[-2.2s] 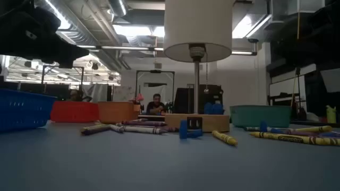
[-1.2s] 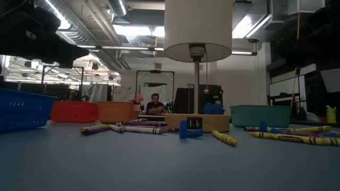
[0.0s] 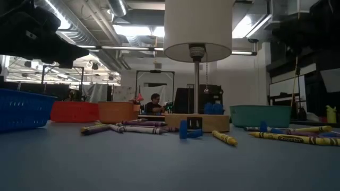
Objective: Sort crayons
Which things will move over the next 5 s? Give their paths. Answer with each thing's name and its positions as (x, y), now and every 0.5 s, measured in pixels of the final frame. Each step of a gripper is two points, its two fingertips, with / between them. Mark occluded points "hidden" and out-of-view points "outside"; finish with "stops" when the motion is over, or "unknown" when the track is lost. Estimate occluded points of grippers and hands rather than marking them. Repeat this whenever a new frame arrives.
white crayon: (262, 129) (262, 129) (262, 129) (262, 129) (262, 129) (259, 129) (255, 126) (254, 115) (254, 99) (255, 93) (254, 90)
robot's right gripper: (280, 24)/(273, 30) (268, 26)/(262, 30) (253, 85)/(250, 83) (258, 118)/(254, 116) (264, 132)/(259, 130) (265, 134)/(263, 133) (264, 132)/(263, 131) (266, 120)/(265, 119) (265, 102)/(264, 102) (260, 92)/(259, 91) (261, 92)/(261, 92)

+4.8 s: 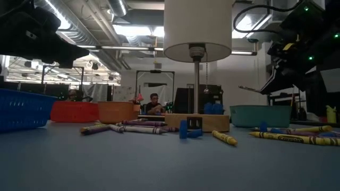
yellow crayon: (105, 126) (105, 126) (105, 126) (105, 126) (105, 126) (105, 126) (105, 126) (103, 125) (100, 120) (98, 111) (96, 102)
robot's left gripper: (88, 53)/(88, 53) (88, 53)/(88, 53) (90, 30)/(90, 30) (99, 26)/(96, 22) (124, 47)/(123, 44) (119, 88)/(115, 87) (110, 118)/(104, 118) (100, 126)/(95, 126) (98, 126)/(96, 126) (99, 122)/(99, 122) (99, 99)/(99, 99)

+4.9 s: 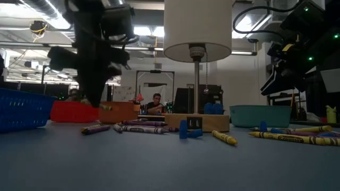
yellow crayon: (97, 105) (93, 94) (86, 95) (81, 96) hidden hidden hidden hidden hidden hidden hidden
robot's left gripper: (98, 105)/(98, 105) (94, 93)/(94, 93) (84, 91)/(84, 92) (81, 91)/(81, 92) (81, 91)/(81, 92) (87, 93)/(88, 95) (96, 96)/(97, 97) (99, 95)/(100, 96) (103, 95)/(104, 96) stops
robot's right gripper: (261, 94)/(261, 90) (261, 94)/(261, 90) (261, 94)/(261, 90) (261, 94)/(261, 90) (261, 94)/(261, 91) (260, 94)/(258, 92) (262, 94)/(259, 93) (267, 93)/(262, 93) (270, 99)/(264, 100) (279, 113)/(272, 114) (283, 122)/(275, 123)

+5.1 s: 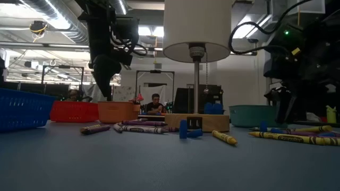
white crayon: (283, 130) (283, 130) (279, 130) (278, 129) (275, 117) (268, 102) (271, 97) (276, 95) (279, 96) (277, 96) (271, 97)
robot's right gripper: (284, 124)/(276, 125) (285, 133)/(277, 133) (281, 133)/(277, 133) (279, 133)/(278, 133) (278, 123)/(277, 123) (270, 98)/(270, 99) (274, 93)/(274, 92) (285, 94)/(284, 93) (281, 93)/(280, 93) (281, 93)/(280, 93) (277, 96)/(276, 96)

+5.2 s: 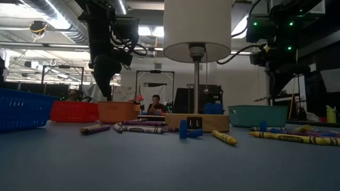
white crayon: (132, 122) (132, 122) (132, 122) (132, 122) (132, 122) (132, 122) (132, 122) (132, 122) (132, 122) (132, 121) (138, 108)
robot's left gripper: (105, 94)/(106, 96) (105, 94)/(106, 96) (113, 93)/(113, 94) (127, 87)/(125, 88) (128, 93)/(124, 94) (126, 108)/(122, 109) (126, 113)/(122, 115) (125, 124)/(121, 125) (127, 126)/(123, 128) (126, 127)/(124, 127) (128, 118)/(127, 118)

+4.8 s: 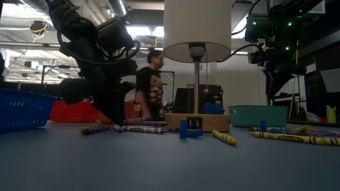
white crayon: (132, 121) (147, 89) (163, 57) (176, 3) hidden hidden hidden hidden hidden hidden hidden
robot's left gripper: (126, 124)/(125, 124) (134, 104)/(134, 105) (154, 65)/(153, 65) (168, 13)/(168, 12) (142, 4)/(142, 3) (121, 44)/(120, 44) (147, 51)/(147, 51) (170, 43)/(170, 43) (190, 46)/(190, 46) (196, 48)/(196, 48) (199, 44)/(199, 44)
robot's right gripper: (270, 96)/(267, 94) (280, 85)/(278, 84) (273, 62)/(271, 63) (250, 41)/(251, 40) (245, 43)/(246, 43) (242, 44)/(243, 44) (229, 53)/(229, 54) (213, 50)/(213, 51) (219, 46)/(218, 47) (218, 44)/(218, 45) (218, 33)/(216, 34)

